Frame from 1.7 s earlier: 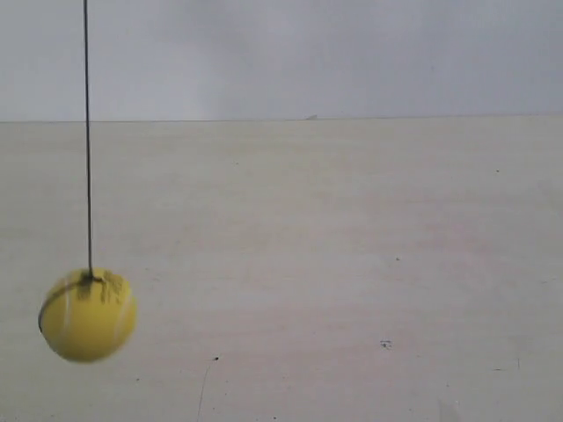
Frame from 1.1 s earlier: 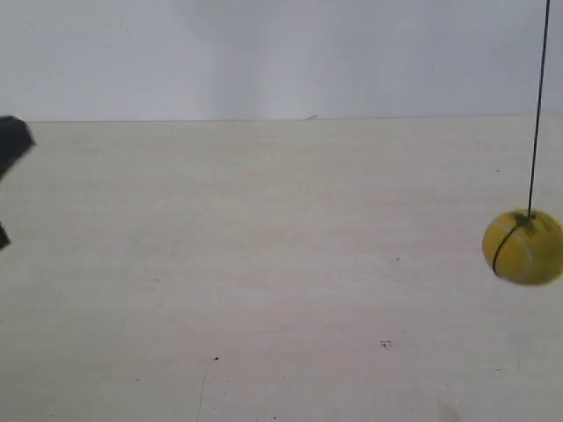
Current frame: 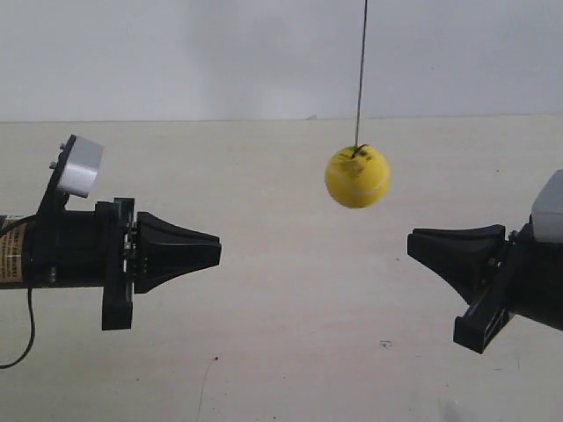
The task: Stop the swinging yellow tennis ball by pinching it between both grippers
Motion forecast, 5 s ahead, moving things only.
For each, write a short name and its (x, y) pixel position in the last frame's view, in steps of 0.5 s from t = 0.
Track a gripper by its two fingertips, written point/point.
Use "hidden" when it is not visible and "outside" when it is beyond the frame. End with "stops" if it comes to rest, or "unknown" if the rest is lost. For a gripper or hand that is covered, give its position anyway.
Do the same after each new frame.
yellow tennis ball: (357, 177) (346, 329) (302, 191) (281, 197) (309, 220) (308, 220) (309, 219) (317, 213) (313, 223) (311, 247) (324, 267)
robot's left gripper: (225, 248)/(226, 252) (250, 249)/(251, 253) (274, 264)/(274, 268) (276, 245)/(277, 249) (271, 227)/(273, 231) (272, 227)/(273, 231) (272, 227)/(273, 231) (272, 227)/(273, 231) (272, 225)/(273, 229) (272, 216)/(274, 220) (273, 219)/(274, 223)
robot's right gripper: (404, 240)/(404, 240) (400, 237)/(400, 237) (390, 248)/(390, 248) (386, 230)/(386, 230) (340, 241)/(340, 241) (335, 245)/(335, 245) stops

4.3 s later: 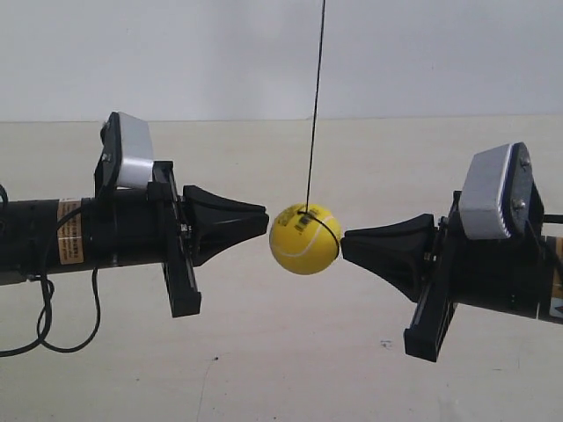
yellow tennis ball: (305, 239) (318, 259) (326, 273) (314, 264) (309, 266) (306, 276) (307, 279) (306, 278) (303, 261) (306, 254) (319, 267)
robot's left gripper: (272, 219)/(273, 222) (272, 217)/(274, 221) (275, 222)/(276, 226) (286, 235)/(288, 239) (287, 244)/(288, 249) (282, 244)/(283, 249) (282, 250)/(282, 255) (281, 251)/(281, 256) (256, 228)/(257, 233) (219, 191)/(220, 196) (205, 184)/(206, 189)
robot's right gripper: (336, 245)/(336, 245) (336, 246)/(336, 246) (339, 248)/(339, 248) (340, 249)/(340, 249) (337, 258)/(337, 258) (335, 262)/(335, 262) (335, 263)/(335, 263) (335, 263)/(335, 263) (356, 243)/(356, 243) (364, 242)/(364, 242) (361, 214)/(361, 214)

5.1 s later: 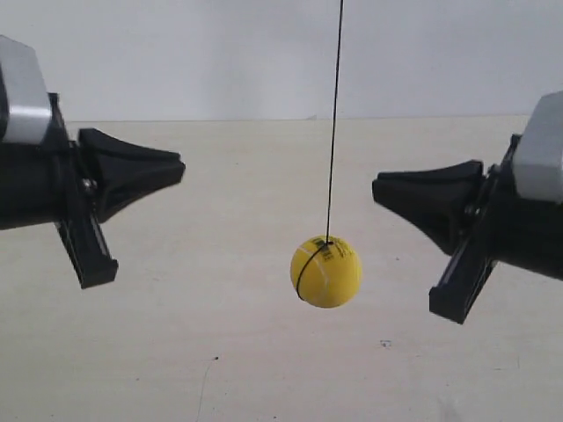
yellow tennis ball: (325, 272) (328, 253) (343, 251) (365, 268) (350, 253) (363, 237) (394, 279) (366, 267) (358, 256) (377, 286) (352, 288)
robot's left gripper: (183, 161)/(186, 166) outside outside outside outside outside outside outside outside outside outside
robot's right gripper: (367, 184)/(367, 184) (478, 21)/(478, 21) outside outside outside outside outside outside stops

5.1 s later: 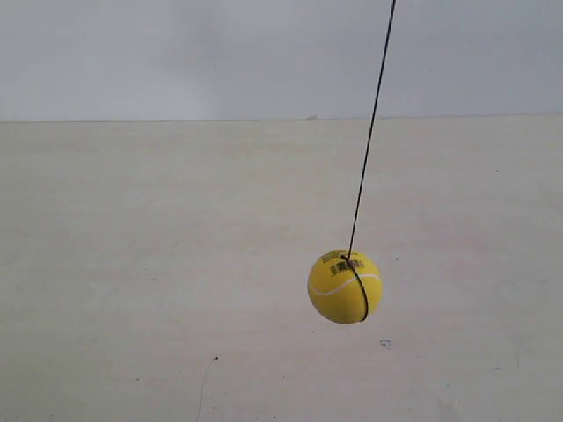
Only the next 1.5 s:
yellow tennis ball: (345, 287) (348, 288) (352, 290) (355, 291)

